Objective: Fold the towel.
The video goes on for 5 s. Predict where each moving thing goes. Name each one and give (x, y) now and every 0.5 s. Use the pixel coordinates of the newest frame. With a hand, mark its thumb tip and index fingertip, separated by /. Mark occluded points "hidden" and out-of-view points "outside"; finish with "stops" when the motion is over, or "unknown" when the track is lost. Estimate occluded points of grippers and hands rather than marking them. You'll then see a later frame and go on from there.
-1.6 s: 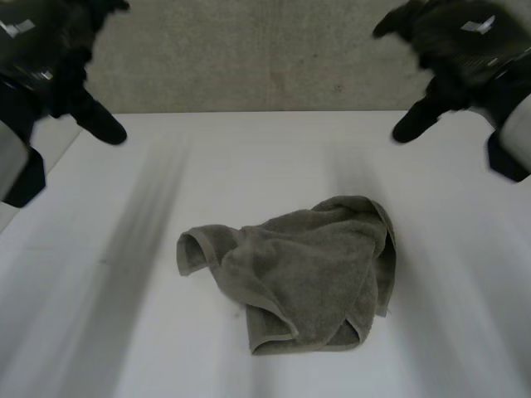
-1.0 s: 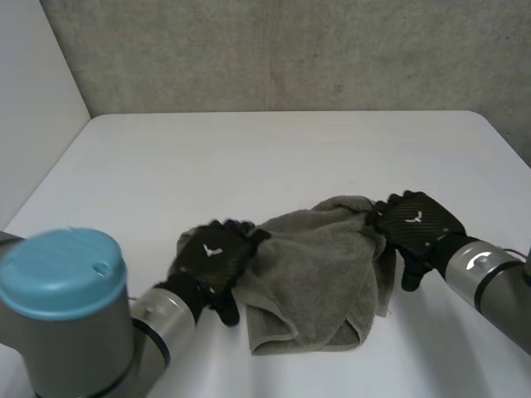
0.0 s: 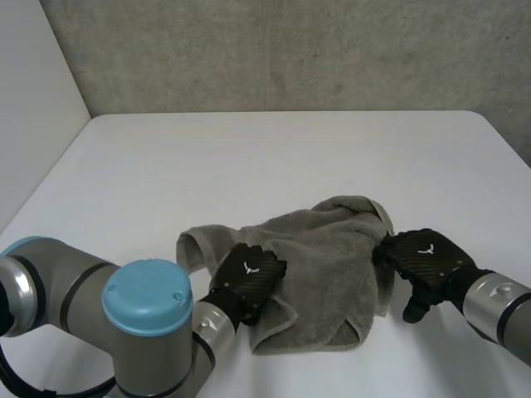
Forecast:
grey towel: (300, 271) (280, 250) (259, 228) (239, 209) (219, 191) (199, 173) (261, 145) (298, 207) (260, 91) (251, 120) (254, 198)
left black-gloved robot hand: (252, 320)/(283, 270) (209, 269)/(230, 231) (165, 218)/(176, 192) (134, 165)/(140, 145) (119, 108)/(128, 87) (104, 51)/(117, 28) (85, 61)/(93, 25) (121, 157)/(127, 131) (103, 53)/(112, 35) (114, 124)/(131, 85) (137, 251)/(163, 187)
right black-gloved robot hand: (410, 318)/(377, 260) (384, 267)/(356, 221) (359, 216)/(335, 183) (343, 195)/(326, 168) (341, 219)/(337, 188) (339, 244)/(347, 208) (446, 127)/(436, 90) (444, 173)/(416, 144) (429, 61)/(414, 38) (407, 118)/(392, 92) (382, 230)/(361, 198)

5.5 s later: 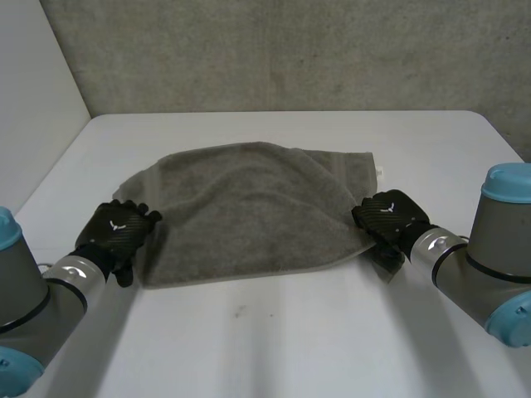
grey towel: (255, 214) (255, 214) (295, 176) (298, 230) (263, 40) (261, 81) (270, 150) (281, 214) (286, 237) (278, 232) (279, 232)
left black-gloved robot hand: (125, 283)/(158, 217) (117, 277)/(143, 236) (93, 172)/(109, 148) (124, 183)/(139, 152) outside (89, 98)/(96, 78) (89, 184)/(100, 163) (92, 249)/(105, 226) (116, 230)/(127, 189) (143, 220)/(155, 154) (147, 231)/(162, 156)
right black-gloved robot hand: (379, 255)/(357, 221) (379, 255)/(358, 225) (450, 134)/(427, 101) (437, 157)/(412, 131) outside (460, 88)/(446, 68) (463, 173)/(443, 149) (467, 235)/(442, 208) (448, 203)/(421, 169) (426, 208)/(402, 163) (449, 243)/(432, 207)

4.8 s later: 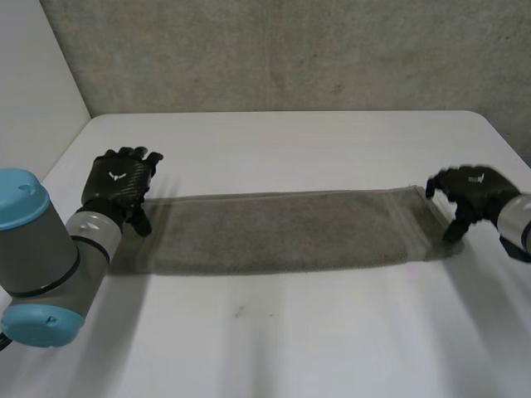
grey towel: (278, 232) (280, 231) (361, 244) (295, 247) (293, 246) (284, 245) (266, 250) (259, 252) (254, 253) stops
left black-gloved robot hand: (144, 231)/(160, 157) (151, 231)/(164, 155) (145, 221)/(158, 141) (150, 209)/(160, 124) (229, 234)/(249, 154) (225, 269)/(241, 193) (194, 218)/(205, 131) (221, 243)/(229, 160) (229, 273)/(236, 197) (181, 227)/(183, 137) (121, 150)/(116, 37)
right black-gloved robot hand: (449, 238)/(429, 193) (450, 250)/(436, 228) outside (251, 277)/(221, 240) (349, 253)/(327, 195) (367, 249)/(354, 211) (292, 250)/(259, 188) (297, 244)/(269, 178) (312, 243)/(289, 182) (345, 201)/(327, 129) (408, 127)/(404, 36)

